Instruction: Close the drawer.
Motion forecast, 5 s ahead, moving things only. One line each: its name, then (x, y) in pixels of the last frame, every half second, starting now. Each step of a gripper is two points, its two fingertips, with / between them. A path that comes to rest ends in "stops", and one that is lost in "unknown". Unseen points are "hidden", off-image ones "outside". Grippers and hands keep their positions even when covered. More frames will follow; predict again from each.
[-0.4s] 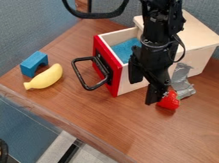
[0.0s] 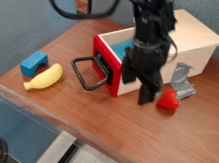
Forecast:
yellow toy banana: (45, 78) (45, 78) (45, 78) (45, 78) (45, 78) (45, 78) (45, 78) (44, 77) (40, 74) (37, 72) (36, 71)
black robot gripper: (129, 82)/(145, 102) (98, 78)/(113, 100) (66, 74)/(81, 97) (51, 73)/(64, 95) (46, 73)/(59, 92) (48, 75)/(61, 92) (51, 76)/(63, 92) (53, 75)/(64, 90) (49, 72)/(61, 87) (51, 72)/(63, 88) (55, 72)/(66, 88)

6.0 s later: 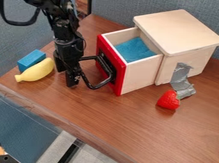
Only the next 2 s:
wooden drawer with red front: (127, 61) (139, 57) (150, 54) (158, 52) (163, 50)
black robot gripper: (62, 70)/(72, 85) (76, 68)/(86, 81) (88, 64)/(97, 77) (96, 62)/(106, 74) (102, 61)/(112, 73)

